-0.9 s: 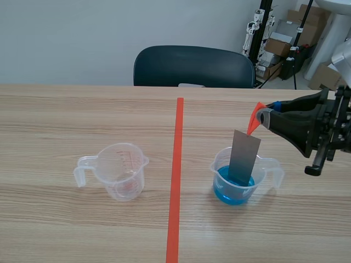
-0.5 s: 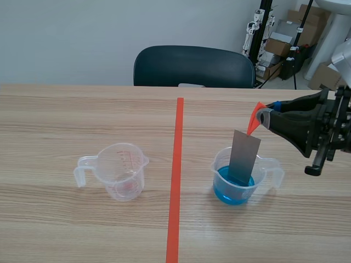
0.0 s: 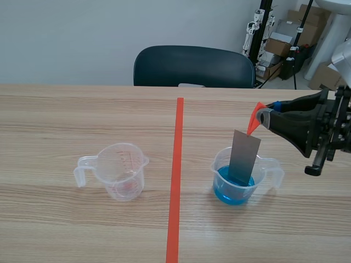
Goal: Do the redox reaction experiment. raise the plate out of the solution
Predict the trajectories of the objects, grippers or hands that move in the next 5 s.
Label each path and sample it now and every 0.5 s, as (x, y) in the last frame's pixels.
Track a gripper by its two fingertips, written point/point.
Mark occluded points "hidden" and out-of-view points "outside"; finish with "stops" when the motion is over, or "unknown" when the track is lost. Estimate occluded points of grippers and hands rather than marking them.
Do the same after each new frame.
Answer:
metal plate with orange tab: (244, 155) (243, 154) (246, 149) (256, 129) (257, 116) (259, 101) (261, 98) (264, 96) stops
robot's left gripper: outside outside outside outside outside (42, 197)/(42, 197) (111, 167)/(111, 167) (160, 156)/(160, 156) (173, 156)/(173, 156) (178, 145)/(178, 145) (189, 153)/(189, 153)
robot's right gripper: (264, 113)/(264, 112) (264, 111)/(264, 110) (264, 111)/(264, 110) (282, 78)/(283, 77) (289, 54)/(289, 53) (296, 28)/(296, 27) (301, 8)/(301, 8) (303, 9)/(303, 8) (303, 11)/(303, 11) (303, 13)/(303, 12) (302, 15)/(302, 14)

